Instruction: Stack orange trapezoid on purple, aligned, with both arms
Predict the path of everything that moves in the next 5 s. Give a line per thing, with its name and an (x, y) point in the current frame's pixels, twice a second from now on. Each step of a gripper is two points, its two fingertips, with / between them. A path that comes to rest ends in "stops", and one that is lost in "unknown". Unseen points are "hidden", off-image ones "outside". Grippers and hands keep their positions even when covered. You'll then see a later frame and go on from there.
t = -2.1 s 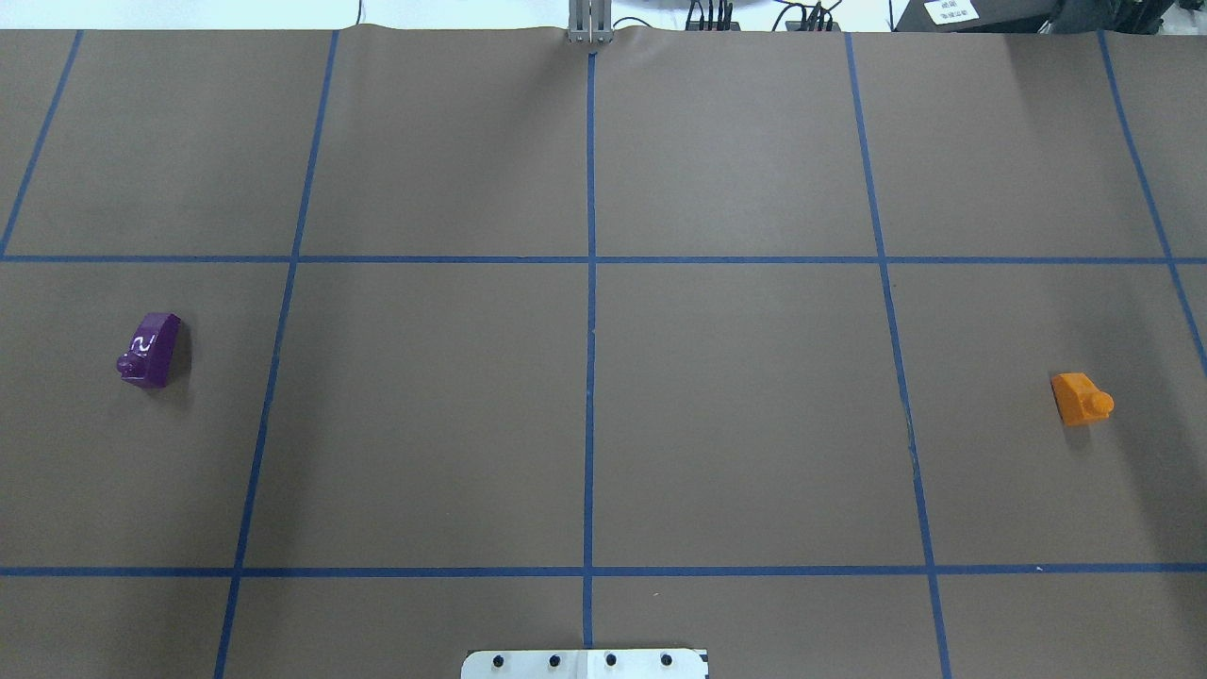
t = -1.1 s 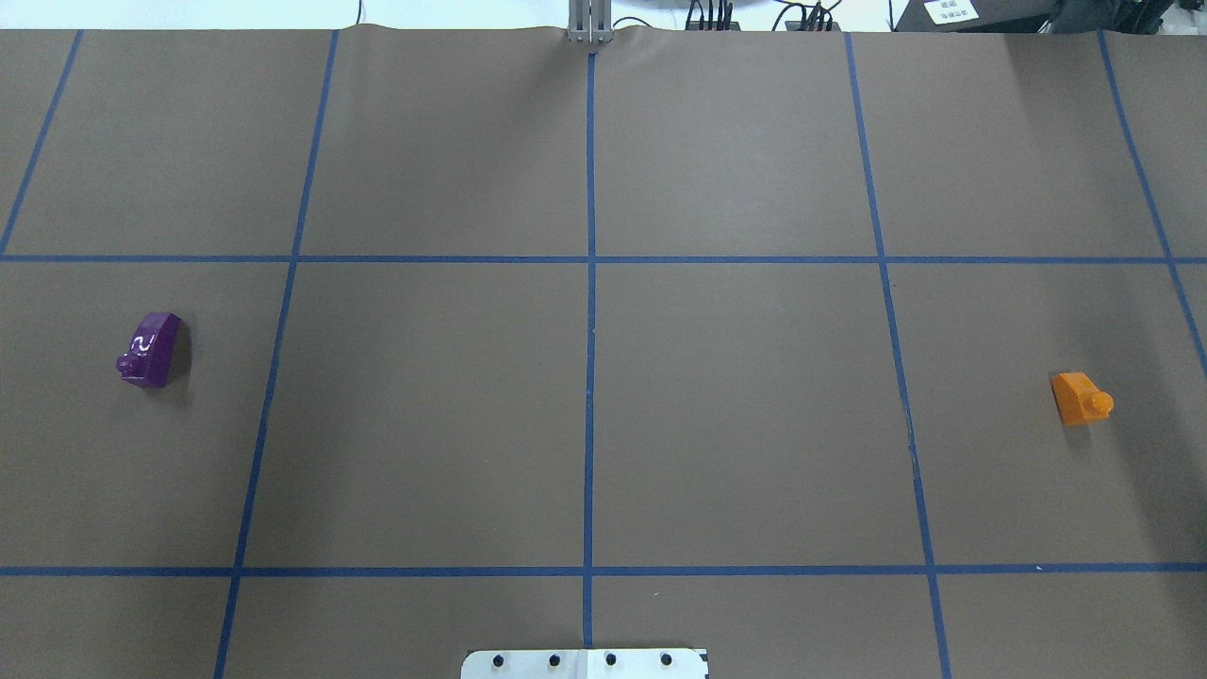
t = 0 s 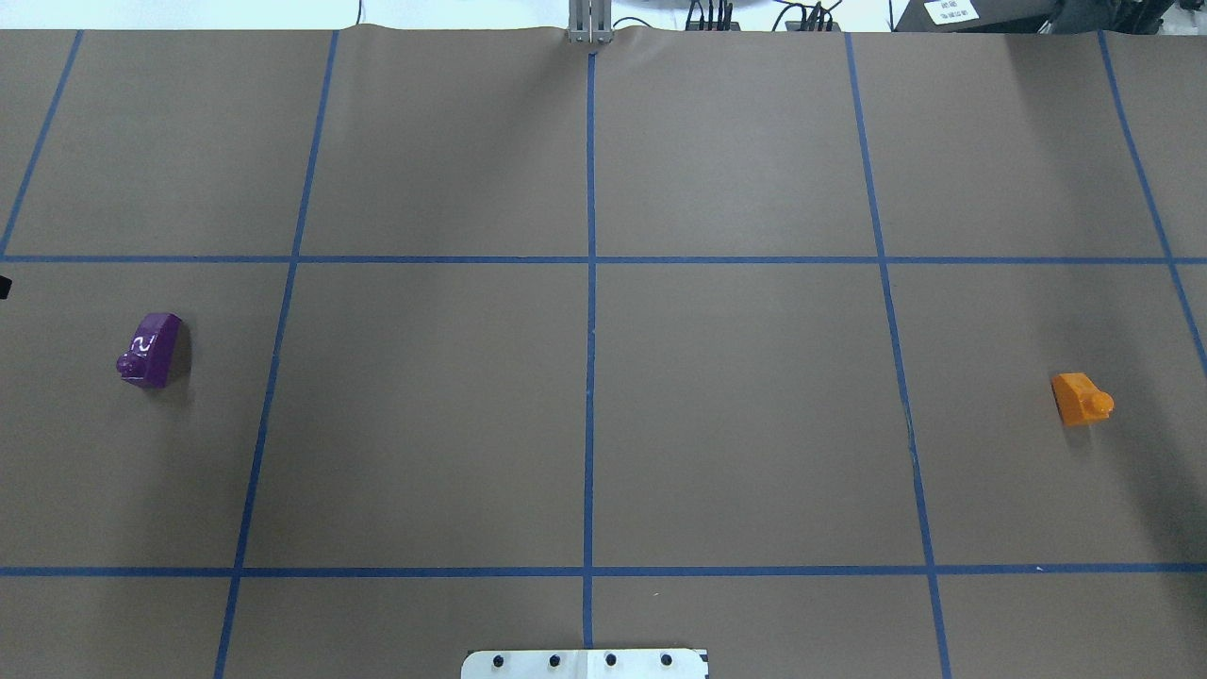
purple trapezoid block: (151, 351) (151, 351) (151, 351) (151, 351) (152, 351) (154, 352) (166, 348) (211, 330) (312, 313) (494, 346) (573, 357)
robot's left gripper: outside/(1, 288) (47, 309)/(121, 314) (84, 335)/(153, 344) (112, 342)/(158, 348) (133, 345)/(162, 349) (135, 347)/(162, 351) (137, 349)/(163, 352) (170, 346)/(195, 348) (294, 301)/(320, 301) (471, 341)/(499, 340) (565, 357)/(592, 356)

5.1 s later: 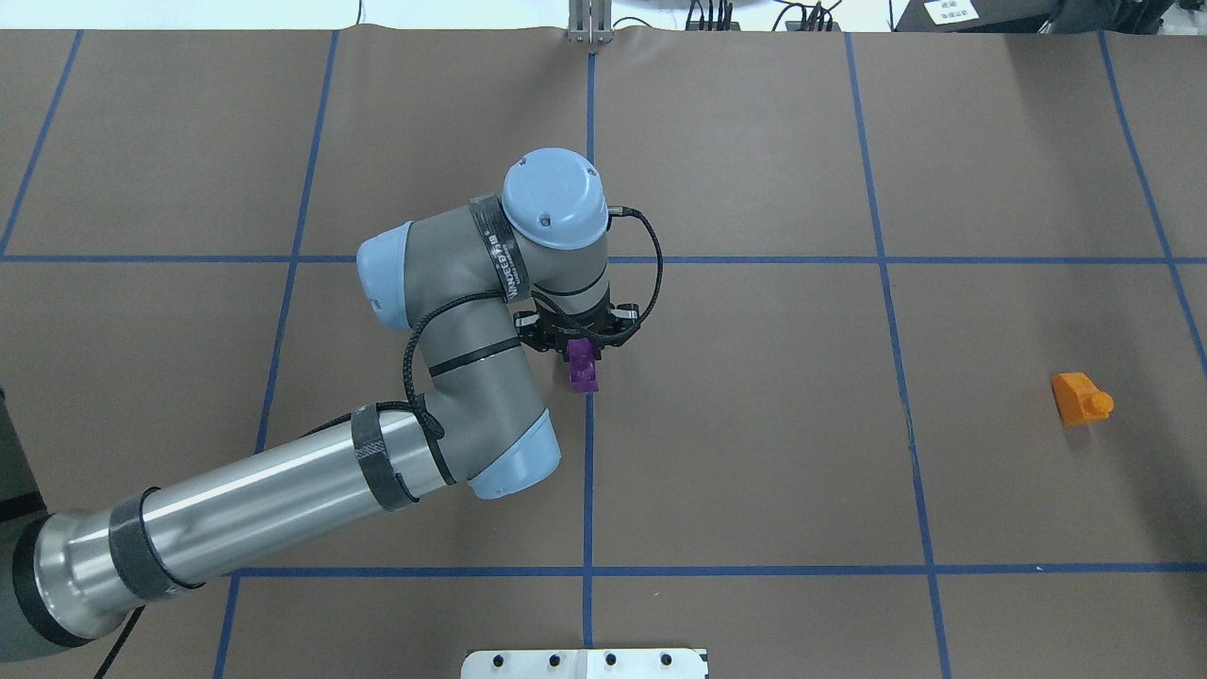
orange trapezoid block: (1081, 398) (1081, 398) (1081, 398) (1081, 398) (1081, 398) (1081, 398) (1081, 398) (1081, 398) (1081, 398) (1071, 388) (1009, 343)
robot's left gripper: (570, 360)/(596, 359) (576, 369)/(602, 368) (568, 369)/(610, 368) (541, 337)/(614, 337) (369, 292)/(446, 317) (262, 273)/(334, 304) (253, 273)/(325, 304) (252, 273)/(324, 304) (253, 274)/(325, 304) (252, 274)/(324, 305) (216, 269)/(289, 299)
robot's right gripper: outside outside outside outside (1176, 309)/outside (1082, 369)/(1151, 367) (1066, 396)/(1131, 392) (1057, 407)/(1115, 403) (1057, 414)/(1104, 410) (1058, 409)/(1082, 407) (982, 350)/(1008, 348)

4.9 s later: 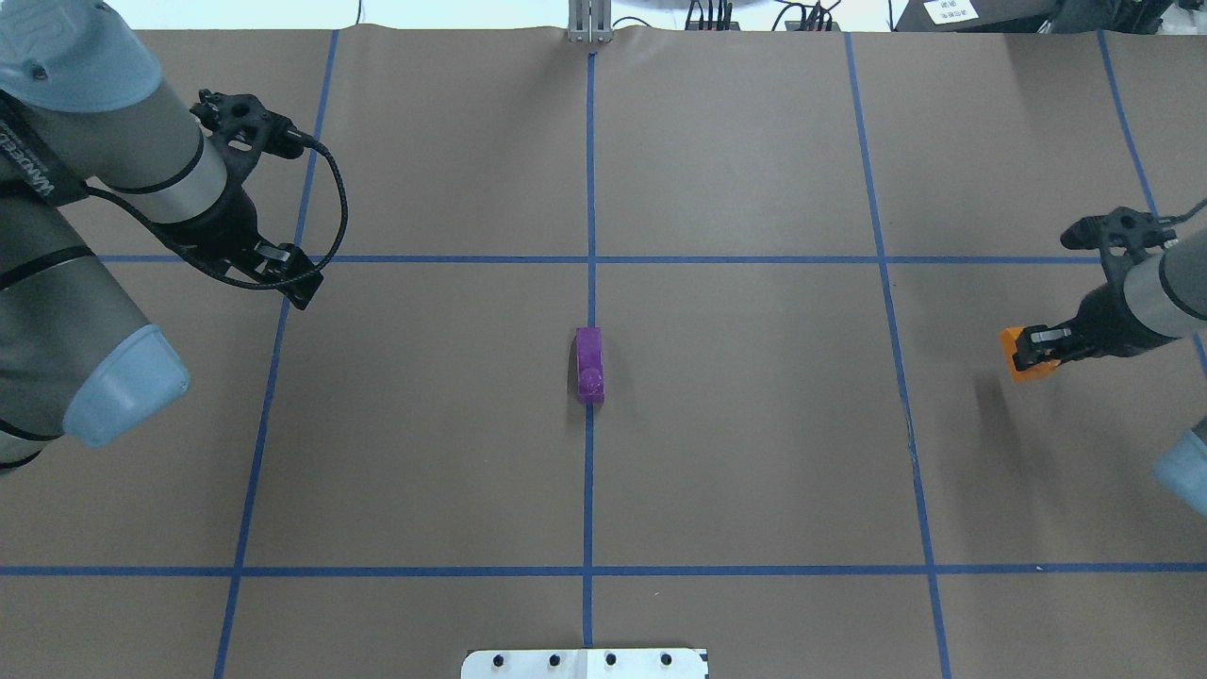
orange trapezoid block: (1030, 351) (888, 301) (732, 319) (625, 362) (607, 362) (593, 359) stops
robot's left gripper: (226, 271)/(299, 301) (108, 245)/(179, 279) (1, 235)/(67, 275) stops
robot's right gripper: (999, 363)/(1024, 361) (851, 306)/(880, 306) (677, 330)/(706, 331) (601, 369)/(630, 367) (577, 371)/(605, 369) stops

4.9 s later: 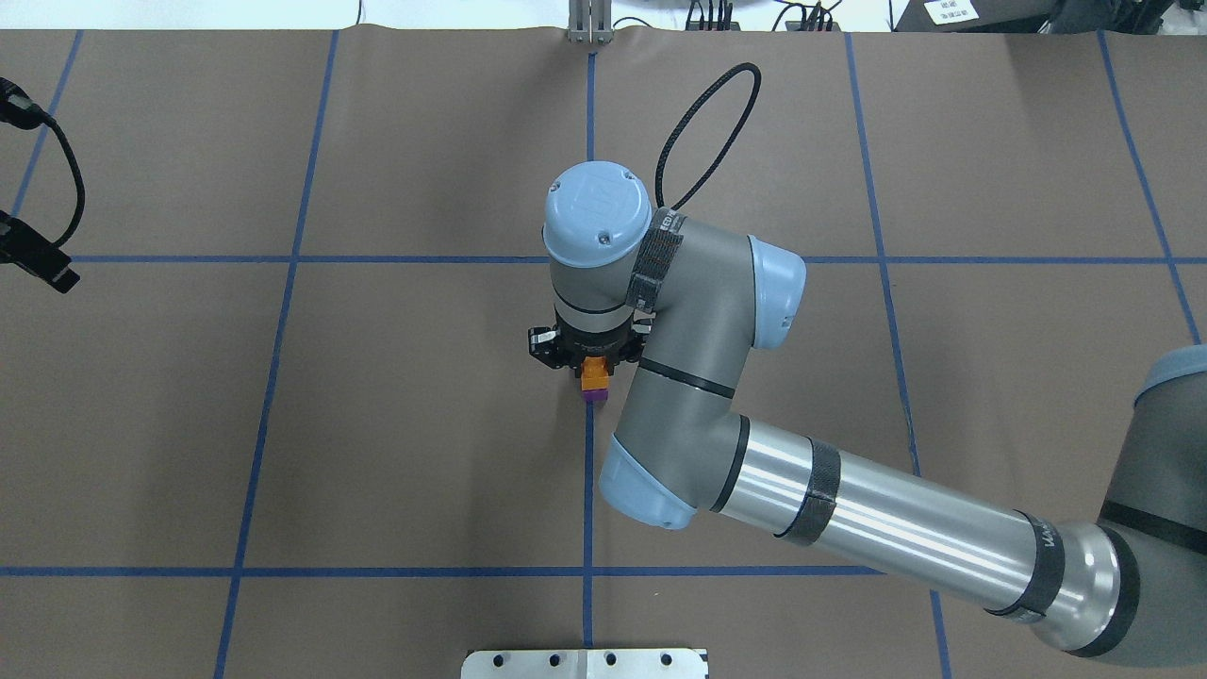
robot's left gripper: (2, 245)/(67, 282) (2, 245)/(67, 282) (2, 245)/(67, 282) (2, 245)/(68, 282) (3, 245)/(68, 282) (3, 245)/(68, 282) (3, 245)/(68, 282) (3, 244)/(68, 281) outside/(57, 276) outside outside
robot's right gripper: (572, 374)/(599, 372) (572, 379)/(599, 376) (572, 381)/(598, 379) (572, 382)/(599, 380) (572, 386)/(599, 384) (574, 388)/(600, 386) (553, 384)/(618, 378) (547, 360)/(623, 354) (643, 278)/(723, 276) (887, 193)/(967, 178) (1186, 190)/outside

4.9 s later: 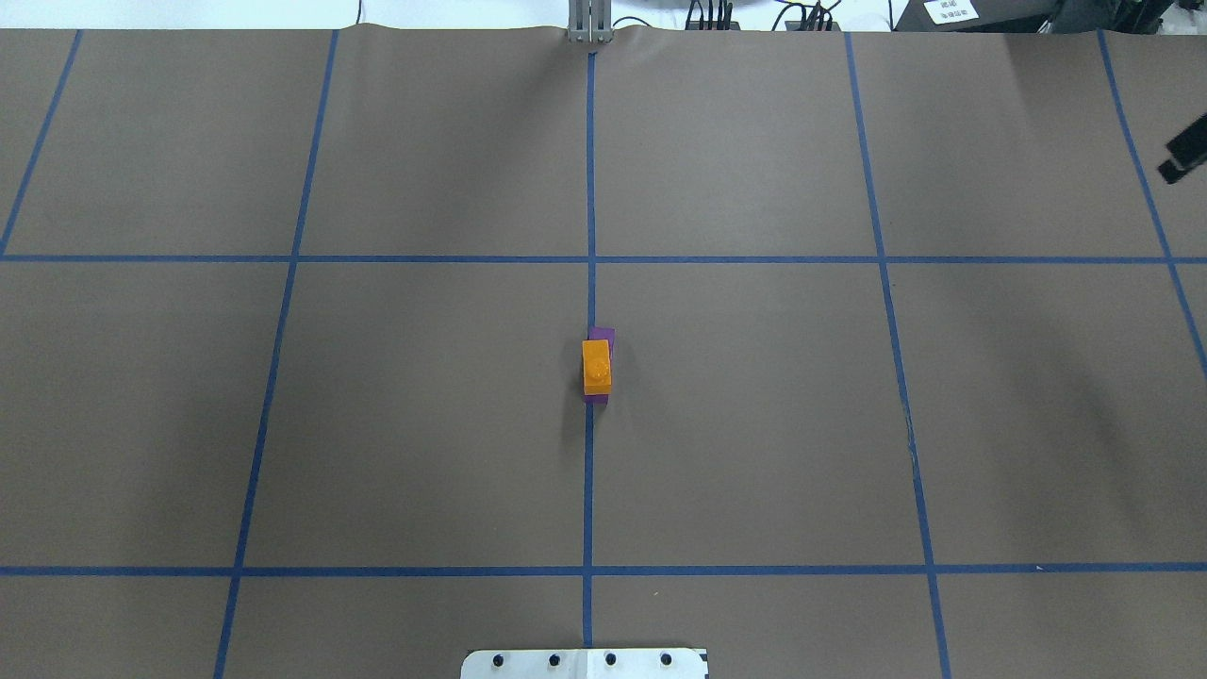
robot's right gripper: (1144, 186)/outside outside outside stops

